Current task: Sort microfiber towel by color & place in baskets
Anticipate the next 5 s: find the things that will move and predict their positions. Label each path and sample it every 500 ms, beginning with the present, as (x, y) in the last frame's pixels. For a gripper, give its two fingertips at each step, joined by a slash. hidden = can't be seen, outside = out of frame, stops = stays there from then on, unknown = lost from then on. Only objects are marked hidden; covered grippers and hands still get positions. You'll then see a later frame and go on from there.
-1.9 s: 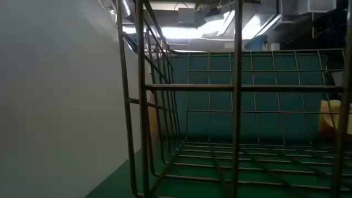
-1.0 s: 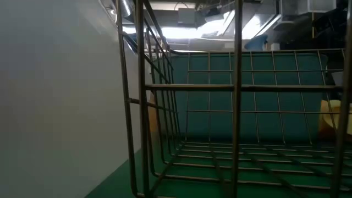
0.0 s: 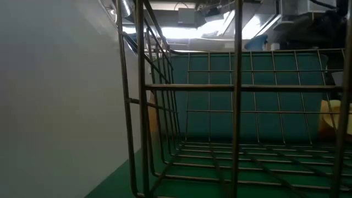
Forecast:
pink microfiber towel: hidden hidden hidden hidden hidden hidden hidden hidden hidden (266, 37) (264, 25)
right gripper: (276, 42)/(283, 29) (284, 15)/(291, 1) (288, 25)/(294, 13) (273, 44)/(276, 30) (274, 57)/(275, 45) (273, 68)/(274, 58) (273, 73)/(274, 65) (273, 72)/(274, 69) (271, 57)/(272, 54) (267, 12)/(269, 10) outside

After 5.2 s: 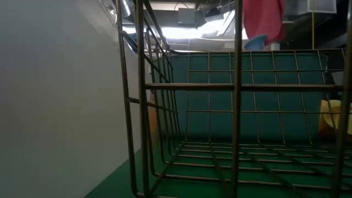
pink microfiber towel: (263, 19) (265, 12) (258, 12) (245, 17) (221, 23) (204, 30) (218, 33) (224, 36) (222, 36) hidden hidden

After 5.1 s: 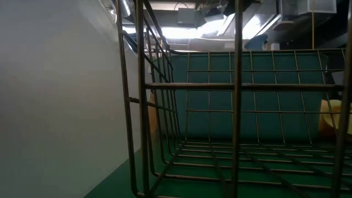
pink microfiber towel: hidden hidden hidden hidden hidden (173, 33) (204, 35) (223, 46) (228, 55) hidden hidden
left gripper: outside outside outside outside outside outside outside (224, 21)/(223, 24) (225, 23)/(224, 26) (216, 24)/(215, 29) (198, 23)/(199, 31)

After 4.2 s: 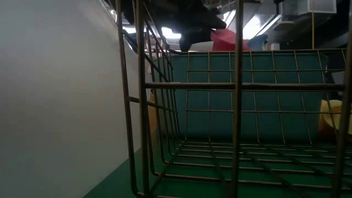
left gripper: (226, 24)/(224, 28) (209, 23)/(208, 30) (191, 22)/(192, 32) (178, 21)/(179, 34) (178, 20)/(180, 33) (178, 20)/(180, 33) (178, 20)/(180, 33) (178, 17)/(180, 31) stops
right gripper: outside outside outside (282, 48)/(286, 35) (280, 51)/(282, 39) (274, 59)/(274, 47) (267, 67)/(267, 56) (262, 69)/(261, 59) (261, 70)/(260, 63) (262, 70)/(261, 66) (264, 63)/(263, 60)

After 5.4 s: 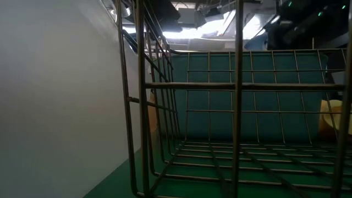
blue microfiber towel: hidden (231, 38) (227, 46) (223, 54) (222, 56) (217, 61) hidden hidden hidden hidden hidden
left gripper: (180, 16)/(183, 30) (182, 14)/(184, 28) (180, 17)/(182, 31) (176, 22)/(177, 35) (175, 23)/(176, 36) (167, 26)/(169, 39) (132, 28)/(134, 41) outside outside outside outside
right gripper: (265, 55)/(264, 52) (249, 27)/(248, 24) (236, 28)/(235, 24) (229, 39)/(228, 36) (227, 41)/(226, 38) (225, 44)/(224, 37) (224, 47)/(222, 36) stops

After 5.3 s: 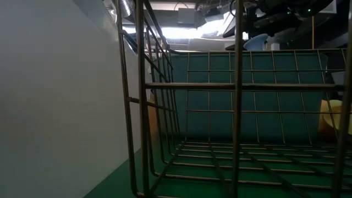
blue microfiber towel: hidden hidden (144, 29) (148, 25) (153, 19) (165, 20) (204, 31) (209, 56) hidden hidden hidden
left gripper: outside outside outside outside outside outside outside (205, 36)/(203, 40) (203, 47)/(194, 54) (190, 50)/(184, 55) (186, 40)/(180, 42)
right gripper: (225, 48)/(223, 36) (225, 48)/(223, 36) (225, 48)/(223, 36) (225, 48)/(223, 36) (225, 48)/(223, 36) (225, 48)/(223, 36) (225, 48)/(223, 36) (230, 36)/(230, 22) (263, 31)/(245, 17) (285, 28)/(271, 21) (304, 21)/(285, 14)

